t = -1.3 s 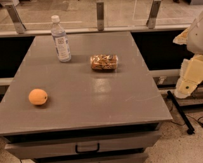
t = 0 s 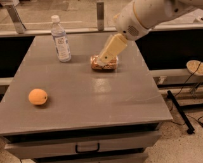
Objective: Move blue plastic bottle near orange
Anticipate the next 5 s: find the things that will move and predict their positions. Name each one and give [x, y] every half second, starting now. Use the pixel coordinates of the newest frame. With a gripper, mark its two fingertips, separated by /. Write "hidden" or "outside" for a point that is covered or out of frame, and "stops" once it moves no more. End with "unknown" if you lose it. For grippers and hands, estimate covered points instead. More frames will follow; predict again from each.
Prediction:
robot gripper: [99, 62]/[114, 18] [79, 54]/[98, 17] [77, 53]/[97, 18] [64, 59]/[86, 29] [59, 59]/[82, 32] [57, 56]/[79, 31] [52, 54]/[74, 31] [47, 52]/[68, 31] [44, 46]/[61, 32] [46, 38]/[58, 30] [48, 37]/[58, 30]

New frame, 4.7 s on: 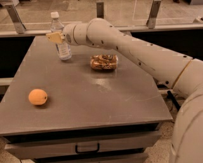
clear plastic water bottle: [61, 38] [62, 39] [63, 40] [51, 44] [48, 45] [50, 55] [51, 62] [49, 65] [47, 67] stops
robot gripper: [47, 36]/[56, 29] [48, 37]/[59, 30] [49, 39]/[61, 31] [36, 45]/[49, 33] [32, 48]/[46, 34] [35, 58]/[49, 42] [36, 65]/[49, 49] [34, 68]/[48, 52] [32, 71]/[46, 54] [32, 72]/[48, 52] [33, 73]/[54, 43]

